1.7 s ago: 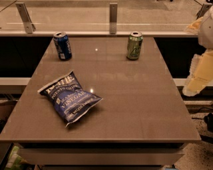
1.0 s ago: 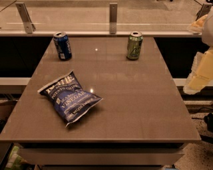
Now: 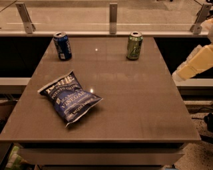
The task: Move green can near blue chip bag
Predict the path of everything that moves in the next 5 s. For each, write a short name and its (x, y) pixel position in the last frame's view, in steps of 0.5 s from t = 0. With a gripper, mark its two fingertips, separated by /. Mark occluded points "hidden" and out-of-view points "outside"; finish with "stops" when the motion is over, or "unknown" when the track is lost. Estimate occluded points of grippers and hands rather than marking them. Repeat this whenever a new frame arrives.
robot gripper: (175, 77)/(202, 25) (166, 72)/(203, 27) (160, 69)/(203, 30) (155, 66)/(202, 32) (151, 64)/(201, 34) (143, 61)/(190, 39) (136, 59)/(181, 41) (132, 56)/(175, 42) (130, 54)/(172, 44) (127, 53)/(166, 42) (124, 52)/(162, 41)

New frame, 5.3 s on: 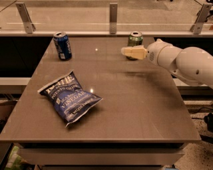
robot gripper: (123, 51)/(159, 40) (121, 50)/(156, 39) (119, 50)/(152, 39) (120, 48)/(148, 38) (123, 45)/(139, 39) (125, 45)/(137, 40) (124, 44)/(136, 40) (124, 44)/(136, 39) (124, 43)/(137, 36) (125, 44)/(139, 37) (126, 45)/(141, 37)

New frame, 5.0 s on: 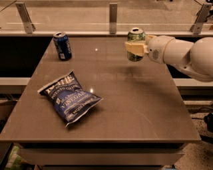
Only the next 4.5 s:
green can: (136, 44) (134, 53) (131, 61) (126, 68) (122, 75) (118, 82) (113, 87) stops
robot gripper: (126, 45)/(141, 37) (123, 54)/(139, 45) (120, 64)/(136, 53) (116, 72)/(132, 60) (111, 79)/(128, 66) (107, 85)/(124, 72) (103, 89)/(120, 77) stops

